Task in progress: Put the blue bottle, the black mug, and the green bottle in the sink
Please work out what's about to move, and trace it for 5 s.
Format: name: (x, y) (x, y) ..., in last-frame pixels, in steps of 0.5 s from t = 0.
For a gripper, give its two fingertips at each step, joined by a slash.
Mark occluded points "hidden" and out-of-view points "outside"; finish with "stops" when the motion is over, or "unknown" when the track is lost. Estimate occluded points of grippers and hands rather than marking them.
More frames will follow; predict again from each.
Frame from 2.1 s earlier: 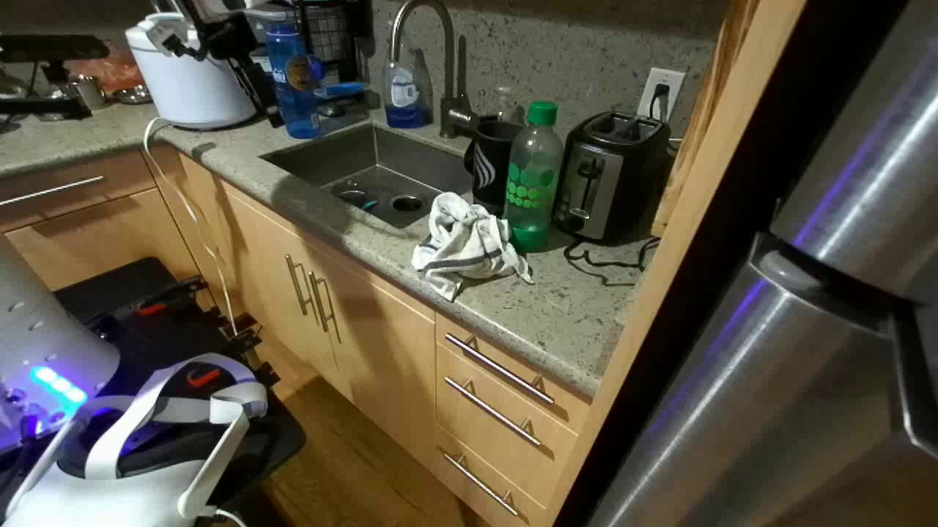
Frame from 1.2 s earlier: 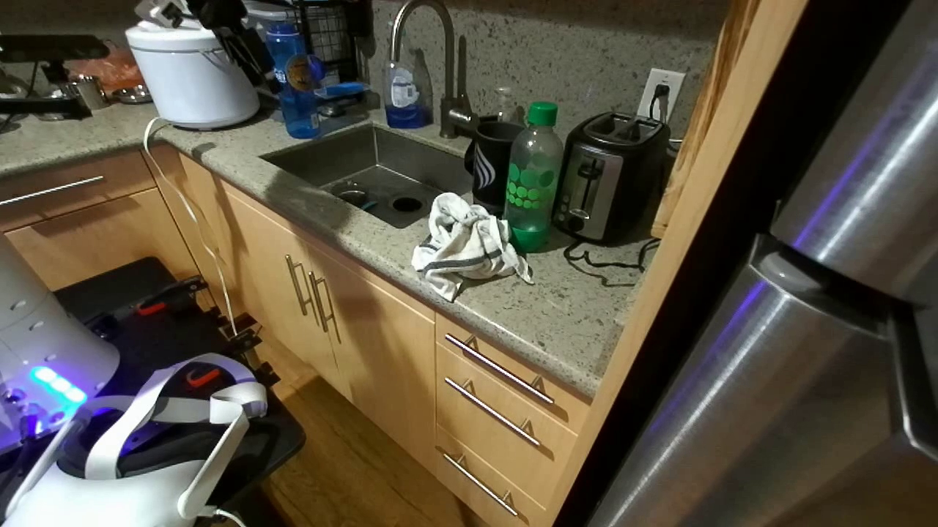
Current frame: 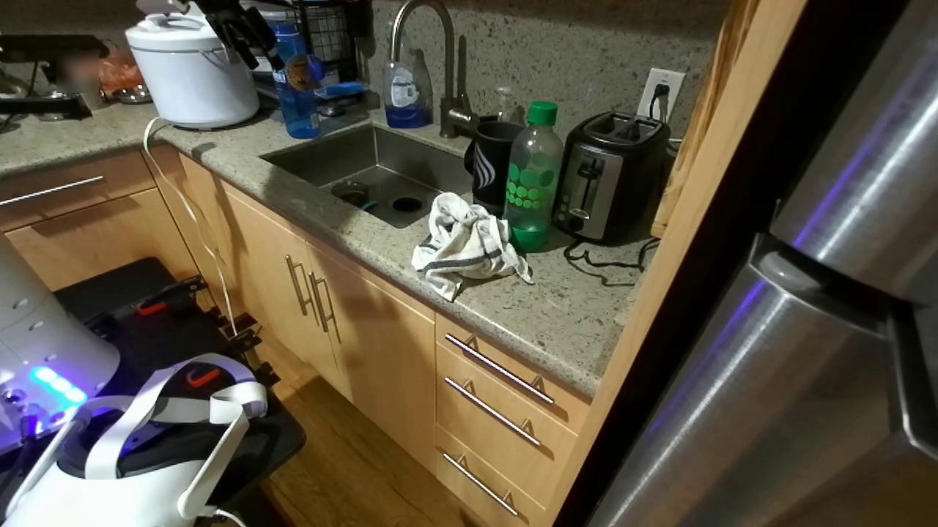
gripper: (280, 67)/(256, 66) (274, 41)/(247, 42) (281, 32)/(252, 36) (284, 35)/(255, 39) (274, 18)/(244, 24) (275, 8)/(246, 14) (272, 9)/(244, 17) (277, 20)/(250, 29) (291, 21)/(265, 30) stops

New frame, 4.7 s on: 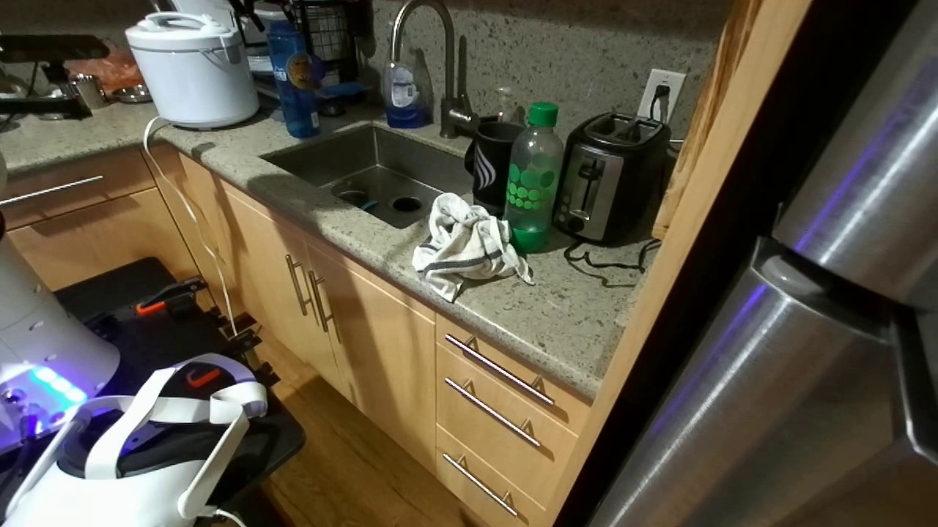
blue water bottle: (295, 82) (295, 82) (295, 82) (295, 82) (299, 82) (310, 74) (320, 80) (329, 95) (338, 110) (343, 114) (346, 114)
gripper: (291, 21)/(263, 30) (295, 14)/(267, 23) (299, 15)/(271, 24) (299, 24)/(272, 31) (296, 25)/(273, 30) (303, 15)/(281, 20) (326, 27)/(305, 30) (342, 53)/(321, 55) (344, 56)/(325, 57) (339, 55)/(320, 55) (351, 65)/(333, 65)

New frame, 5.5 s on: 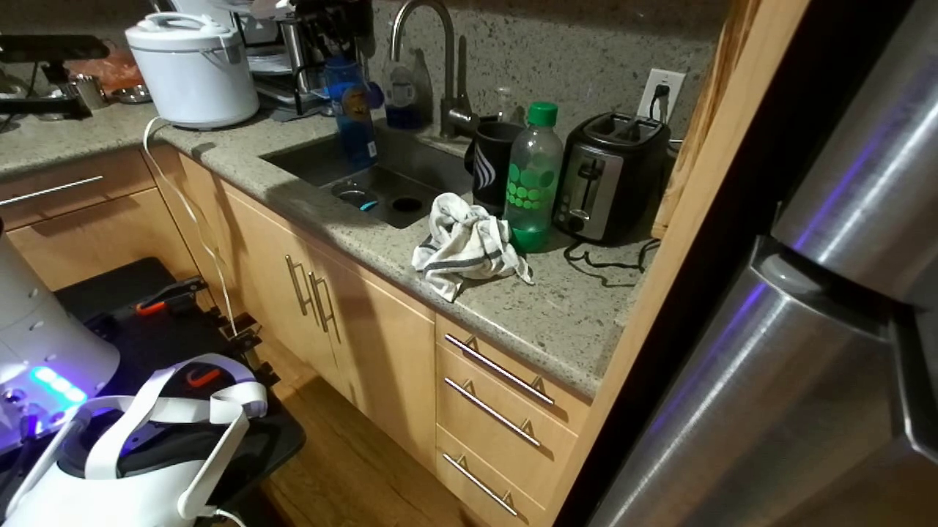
blue water bottle: (350, 114) (344, 108) (343, 119) (348, 131) (353, 126) (353, 129) (353, 132) stops
gripper: (349, 58)/(331, 61) (340, 55)/(322, 57) (339, 65)/(321, 67) (345, 79)/(328, 81) (352, 76)/(335, 78) (351, 84)/(334, 83) (355, 86)/(338, 85) (356, 96)/(339, 94) (358, 96)/(336, 94) (353, 82)/(331, 82) (324, 64)/(302, 71)

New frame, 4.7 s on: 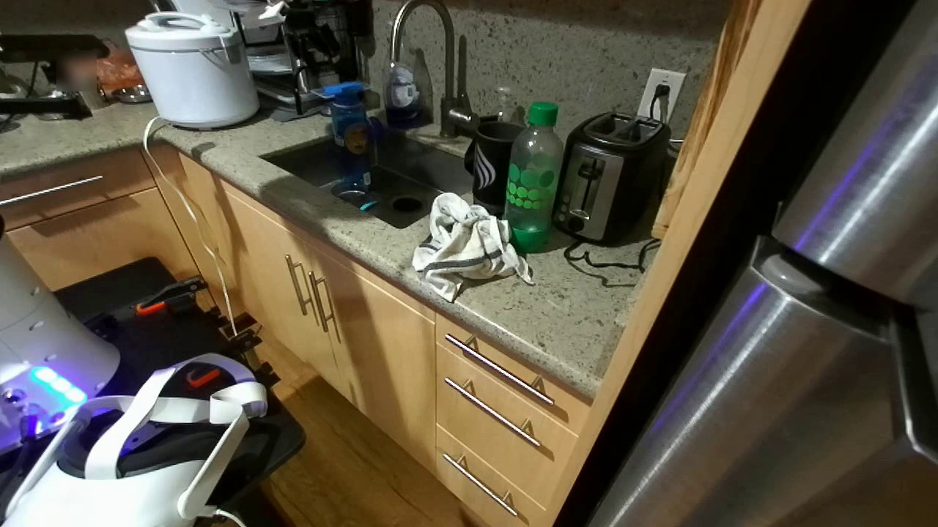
gripper: (339, 72)/(317, 75) (317, 68)/(298, 76) (328, 109)/(319, 112) (337, 131)/(336, 129) (345, 133)/(351, 124) (343, 124)/(349, 114) (359, 122)/(372, 111) (373, 123)/(394, 111) (390, 121)/(419, 106) (408, 121)/(442, 105) (430, 129)/(467, 112)

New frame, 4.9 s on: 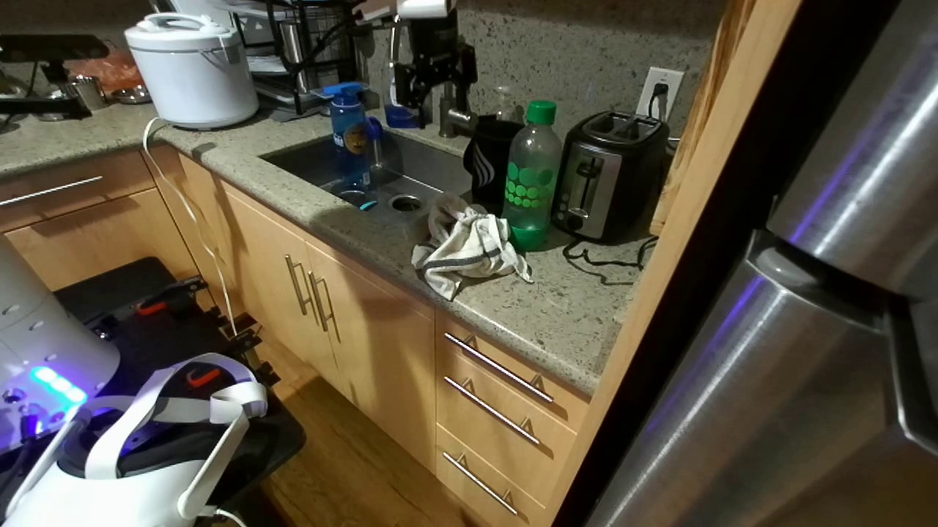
black mug with white logo: (495, 162) (495, 162) (495, 162) (492, 162) (488, 153) (472, 138) (432, 124) (427, 143) (423, 162) (422, 175) (433, 164)
gripper: (423, 126)/(460, 110) (442, 138)/(481, 122) (453, 155)/(489, 141) (463, 157)/(476, 151) (470, 143)/(472, 142) (452, 129)/(454, 128) (415, 113)/(416, 112) (406, 138)/(407, 137) (407, 159)/(408, 158) (413, 168)/(414, 168) (426, 150)/(428, 150)

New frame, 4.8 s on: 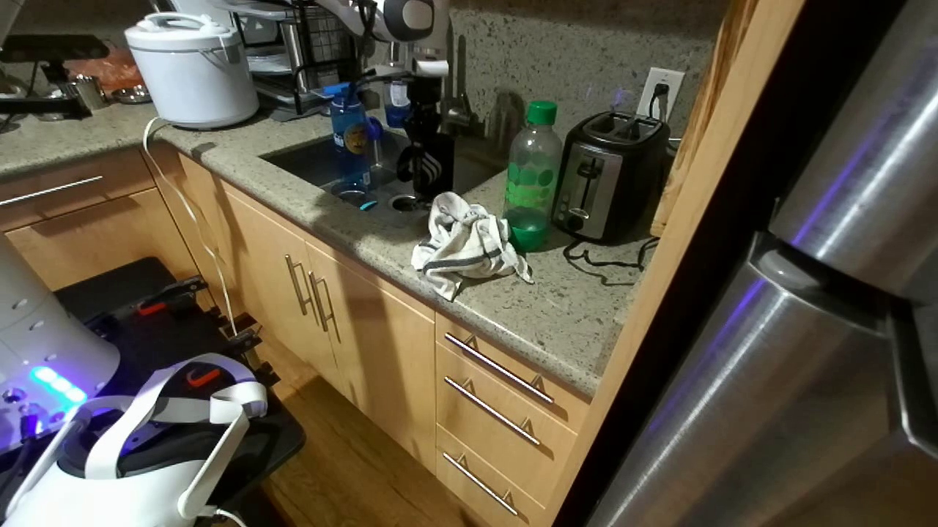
black mug with white logo: (429, 167) (437, 161) (439, 168) (441, 174) (446, 178) stops
gripper: (421, 157)/(422, 157) (429, 148)/(430, 147) (428, 155)/(430, 154) (433, 165)/(434, 164) (440, 167)/(441, 166) (439, 172)/(440, 171) (442, 174)/(444, 174) (445, 175)/(446, 175) (440, 176)/(451, 171) (442, 161)/(461, 151) (462, 144)/(487, 138)

